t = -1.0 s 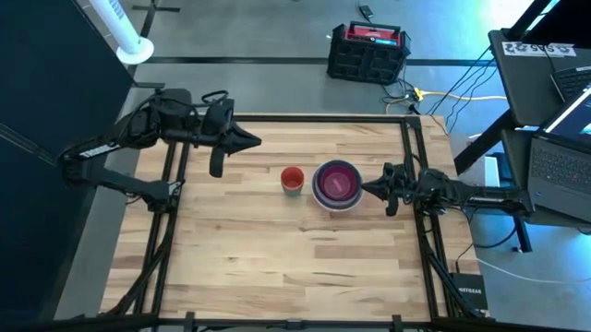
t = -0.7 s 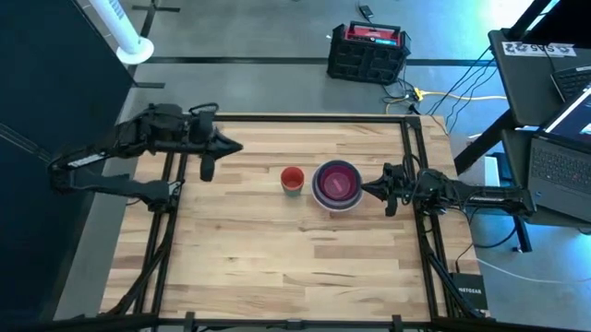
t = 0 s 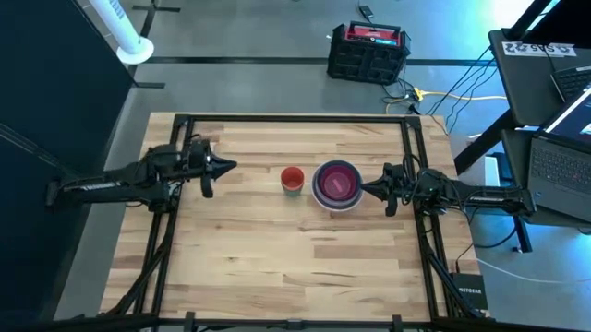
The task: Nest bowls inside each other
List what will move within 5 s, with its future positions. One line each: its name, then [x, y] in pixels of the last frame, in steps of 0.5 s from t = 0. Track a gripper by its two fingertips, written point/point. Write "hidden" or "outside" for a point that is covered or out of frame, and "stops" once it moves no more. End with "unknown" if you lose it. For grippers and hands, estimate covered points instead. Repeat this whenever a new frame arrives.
robot's left gripper: [237, 164]/[237, 164] [223, 164]/[223, 164] [226, 171]/[226, 171] [229, 175]/[229, 175] [224, 186]/[224, 186] [220, 172]/[220, 172] [227, 176]/[227, 176] stops

